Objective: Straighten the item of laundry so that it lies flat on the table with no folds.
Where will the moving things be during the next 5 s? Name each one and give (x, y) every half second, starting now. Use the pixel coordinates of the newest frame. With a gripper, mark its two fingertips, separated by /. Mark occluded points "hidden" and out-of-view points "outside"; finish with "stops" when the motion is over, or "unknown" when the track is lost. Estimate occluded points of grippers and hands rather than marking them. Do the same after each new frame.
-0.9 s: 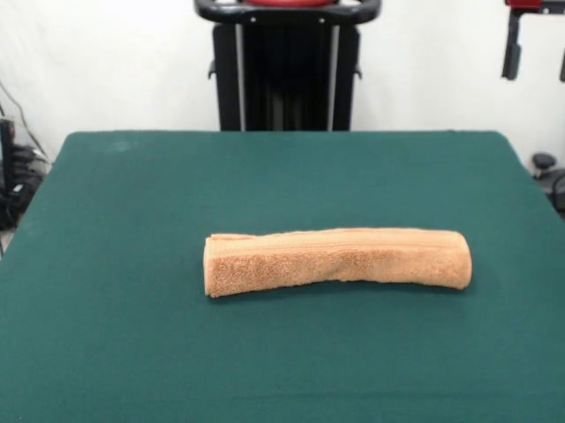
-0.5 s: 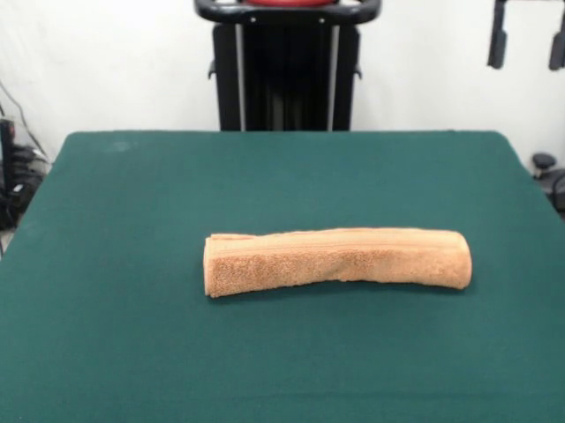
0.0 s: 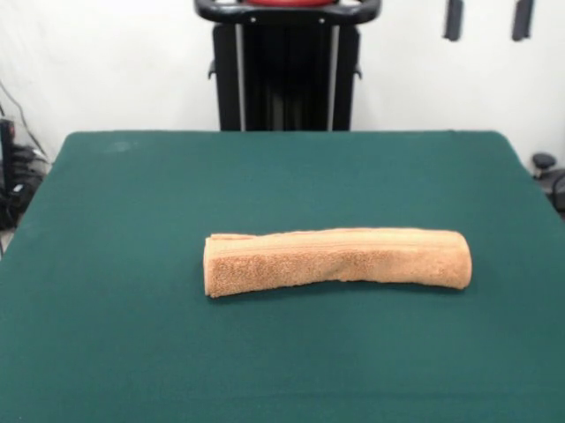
gripper: (519, 37)/(466, 38) (398, 50)/(349, 49) (353, 89)/(307, 85) (380, 129)/(336, 126) (392, 186)/(351, 185) (424, 224)/(380, 224) (435, 239)/(387, 238) (399, 282)/(350, 279) (378, 311)/(333, 307) (388, 291)/(345, 289) (423, 250)/(378, 249)

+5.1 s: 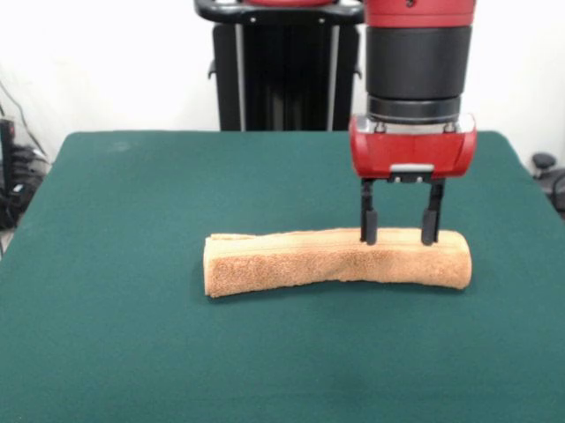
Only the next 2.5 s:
gripper: (430, 244)/(385, 243) (439, 238)/(395, 237) (439, 240)/(395, 239) (436, 263)/(392, 262) (416, 303)/(370, 301) (409, 316)/(366, 314)

